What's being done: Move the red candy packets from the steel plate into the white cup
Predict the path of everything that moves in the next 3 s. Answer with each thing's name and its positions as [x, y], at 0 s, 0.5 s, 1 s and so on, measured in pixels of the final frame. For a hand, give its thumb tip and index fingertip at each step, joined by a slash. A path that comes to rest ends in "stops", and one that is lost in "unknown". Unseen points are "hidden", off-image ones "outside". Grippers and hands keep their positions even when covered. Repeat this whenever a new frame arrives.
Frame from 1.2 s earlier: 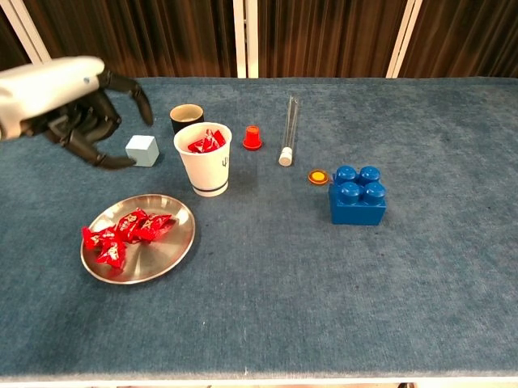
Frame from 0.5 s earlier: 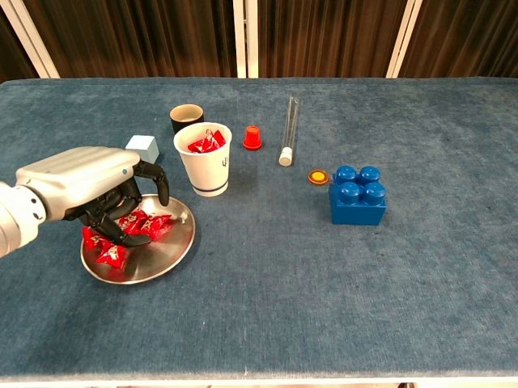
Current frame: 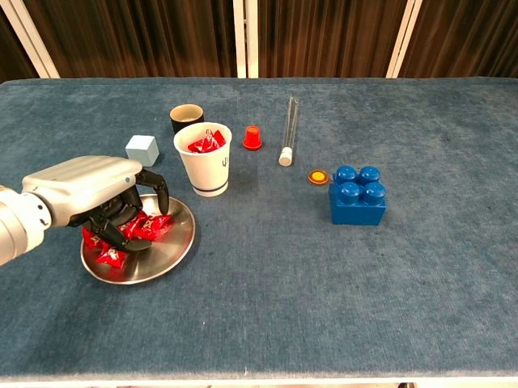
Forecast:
red candy packet: [153, 226] [149, 223] [152, 188] [189, 130] [200, 119] [194, 134] [193, 138]
five-fingered robot hand: [150, 243]/[164, 213] [146, 234]/[155, 214] [149, 200]/[159, 181] [192, 138]/[196, 123] [203, 124]/[204, 110] [185, 117]/[187, 94] outside

